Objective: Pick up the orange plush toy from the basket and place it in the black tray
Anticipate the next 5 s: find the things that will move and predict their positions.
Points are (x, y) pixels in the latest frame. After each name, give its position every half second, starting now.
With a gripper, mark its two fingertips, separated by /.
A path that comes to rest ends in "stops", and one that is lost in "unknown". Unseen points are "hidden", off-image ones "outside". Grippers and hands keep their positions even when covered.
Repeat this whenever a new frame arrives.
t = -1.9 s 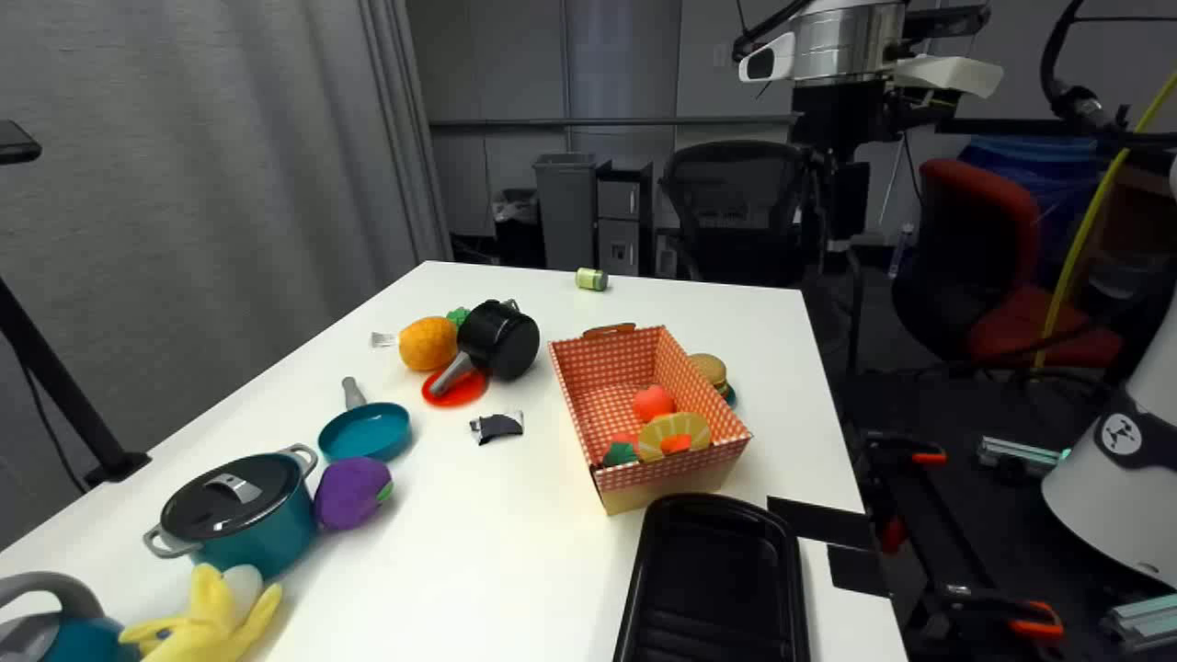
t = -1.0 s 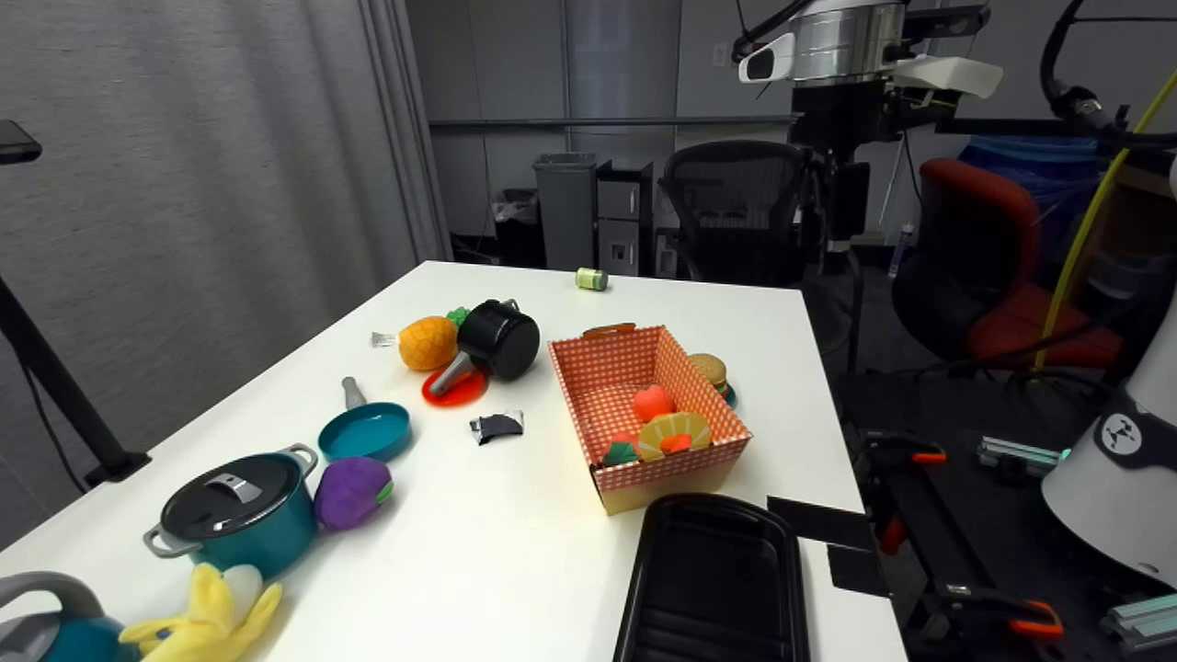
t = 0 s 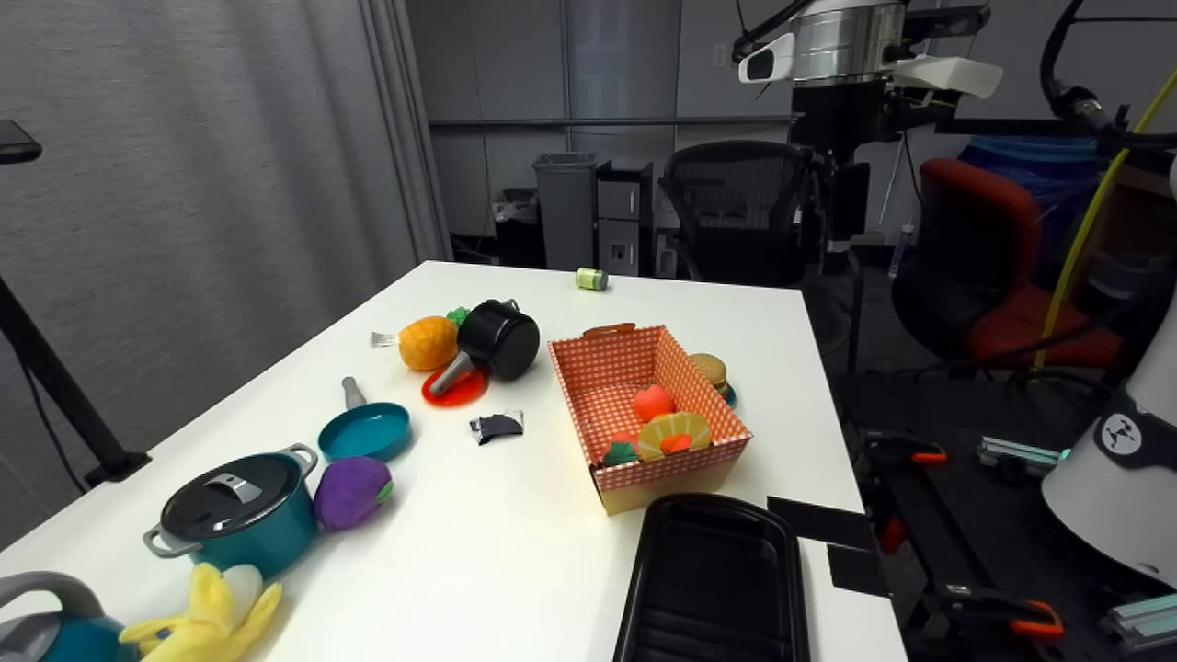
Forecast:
orange plush toy: (677, 443) (677, 443) (677, 443) (677, 443) (677, 443) (674, 440) (665, 434) (653, 429) (603, 437) (574, 442) (569, 449)
red checkered basket: (645, 416) (645, 416) (645, 416) (645, 416) (645, 416) (644, 413) (639, 408) (626, 414) (567, 435) (544, 444) (535, 448)
red plush apple: (653, 405) (653, 405) (653, 405) (653, 405) (653, 405) (652, 402) (648, 397) (627, 398) (583, 407) (543, 422) (532, 433)
gripper: (809, 244)/(829, 272) (804, 245)/(824, 274) (760, 244)/(781, 279) (711, 277)/(732, 317) (649, 315)/(668, 356) (614, 347)/(631, 385) (603, 381)/(622, 419) (574, 412)/(598, 451) (528, 427)/(557, 470) (513, 435)/(546, 479) (507, 442)/(541, 486)

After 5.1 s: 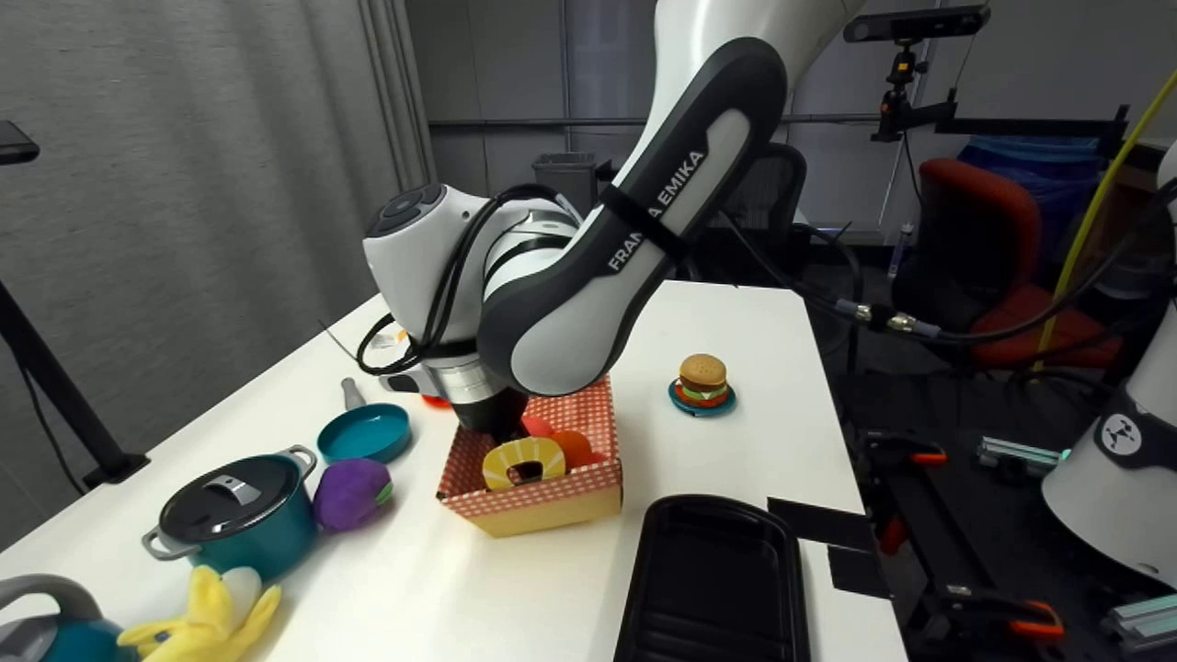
orange plush toy: (568, 451) (542, 590) (502, 614) (497, 619) (520, 603) (521, 601) (524, 570) (503, 563) (496, 540) (485, 518) (492, 480)
red checkered basket: (533, 449) (514, 561) (482, 591) (478, 594) (469, 610) (453, 625) (458, 598) (461, 580) (463, 572) stops
red plush apple: (532, 434) hidden (452, 633) (452, 633) (452, 645) (463, 655) (484, 638) (484, 635) (484, 625) stops
red and green plush fruit: hidden hidden (541, 647) (541, 647) (557, 644) (570, 644) (574, 616) (572, 614) stops
red plush tomato: (588, 467) (587, 574) (575, 588) (574, 588) (570, 596) (566, 599) (581, 568) (581, 563) stops
gripper: (505, 445)/(540, 489) (471, 525)/(520, 579) (461, 572)/(517, 633) (466, 572)/(521, 631) (456, 585)/(516, 651) (476, 601)/outside (484, 561)/(537, 625) (486, 539)/(519, 582) (492, 536)/(505, 554) (472, 517)/(481, 532) (477, 477)/(486, 494)

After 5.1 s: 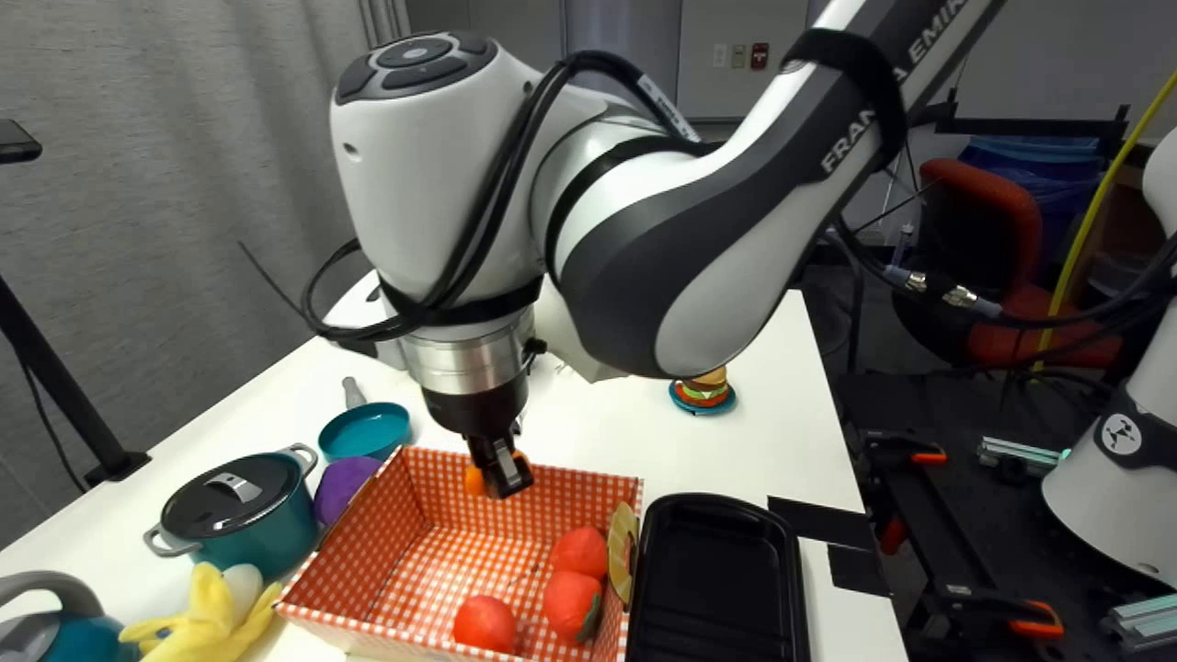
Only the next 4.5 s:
orange plush toy: (493, 474) (592, 453) (701, 458) (709, 469) (718, 480) (727, 495) (743, 548) (741, 538) stops
gripper: (486, 469)/(495, 487) (583, 440)/(591, 458) (689, 448)/(698, 467) (751, 462)/(763, 482) (746, 488)/(760, 508) (704, 472)/(733, 517) (688, 444)/(745, 532) (708, 462)/(769, 553) stops

